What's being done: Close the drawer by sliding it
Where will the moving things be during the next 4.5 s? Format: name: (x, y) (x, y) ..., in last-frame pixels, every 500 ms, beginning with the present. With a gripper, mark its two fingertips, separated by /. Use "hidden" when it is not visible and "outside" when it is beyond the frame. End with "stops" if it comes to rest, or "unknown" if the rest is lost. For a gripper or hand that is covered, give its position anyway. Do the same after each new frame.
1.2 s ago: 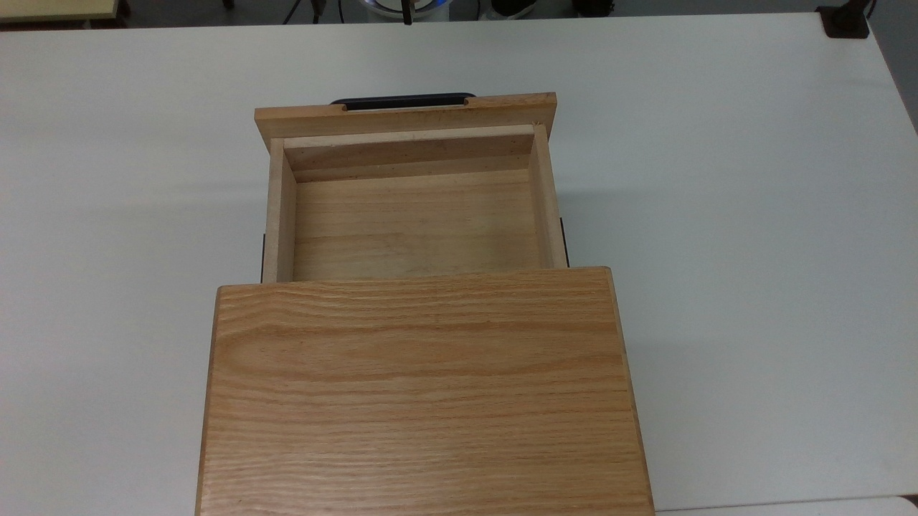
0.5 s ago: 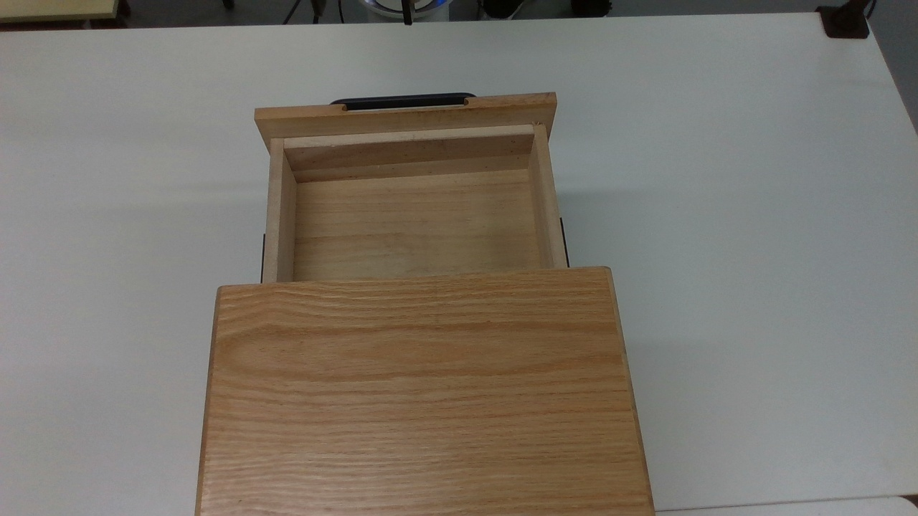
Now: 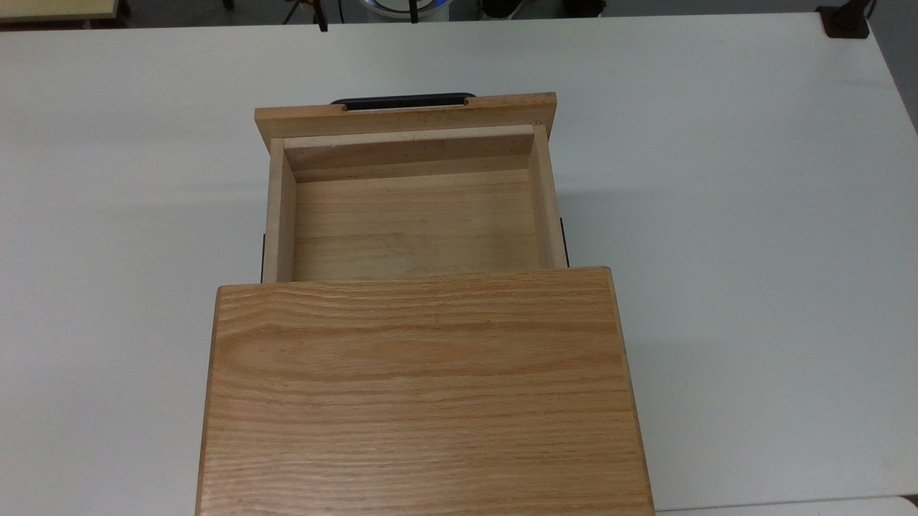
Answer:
wooden drawer with black handle: (413, 214) (413, 214) (413, 218) (415, 254) (417, 317) (419, 373) (420, 393) stops
gripper: (330, 28)/(412, 21) (375, 56)/(424, 53) (417, 101)/(419, 102) (419, 142)/(419, 142) (430, 200)/(431, 200) (422, 253)/(422, 253) (413, 265)/(413, 265) (390, 169)/(391, 169) (379, 37)/(384, 38) (345, 12)/(409, 27)

